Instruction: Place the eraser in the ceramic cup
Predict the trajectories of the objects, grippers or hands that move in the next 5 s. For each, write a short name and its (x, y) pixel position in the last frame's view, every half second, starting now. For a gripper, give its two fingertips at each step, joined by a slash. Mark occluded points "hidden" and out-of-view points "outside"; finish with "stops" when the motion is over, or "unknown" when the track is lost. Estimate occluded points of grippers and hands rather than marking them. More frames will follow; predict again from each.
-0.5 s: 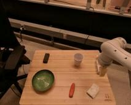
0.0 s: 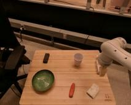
robot's right gripper: (101, 76)/(98, 61) (101, 76)/(98, 61) (101, 76)/(98, 61) (101, 76)/(98, 61) (100, 74)/(97, 59) (99, 72)/(95, 58) (98, 71)/(94, 57) (94, 70)/(90, 56) (87, 69)/(82, 55) (86, 68)/(80, 55) (79, 67)/(72, 54)

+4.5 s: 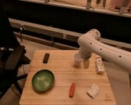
robot's right gripper: (86, 68)/(80, 55) (79, 67)/(72, 54) (76, 66)/(68, 54) (72, 65)/(64, 53) (68, 64)/(60, 52) (66, 62)/(58, 51) (63, 61)/(55, 51) (61, 61)/(53, 50) (59, 60)/(52, 50) (58, 60)/(50, 50) (56, 60)/(48, 50)

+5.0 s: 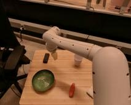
robot's right gripper: (56, 60)/(48, 50) (55, 60)/(47, 50) (54, 60)/(46, 51) (54, 60)/(45, 51) (54, 60)/(45, 52) (53, 60)/(44, 52) (52, 60)/(43, 52) (52, 60)/(43, 53) (52, 60)/(42, 53) (51, 61)/(42, 54) (51, 61)/(42, 55)

